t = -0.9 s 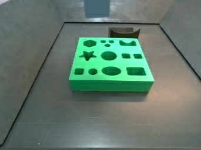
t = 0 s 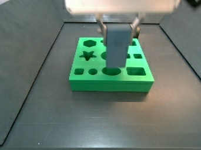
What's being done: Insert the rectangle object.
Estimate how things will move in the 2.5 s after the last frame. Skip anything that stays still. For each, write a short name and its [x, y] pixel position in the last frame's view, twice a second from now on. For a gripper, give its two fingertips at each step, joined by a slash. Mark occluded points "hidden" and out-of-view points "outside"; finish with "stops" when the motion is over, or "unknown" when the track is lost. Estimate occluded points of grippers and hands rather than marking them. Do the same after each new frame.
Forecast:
blue rectangular block: [117, 46] [127, 53] [133, 56] [138, 55] [140, 57] [138, 64]
robot gripper: [105, 46]/[131, 45] [115, 52]/[140, 53] [121, 55]/[146, 56] [127, 54]/[151, 54] [129, 55]/[152, 55] [126, 63]/[149, 63]

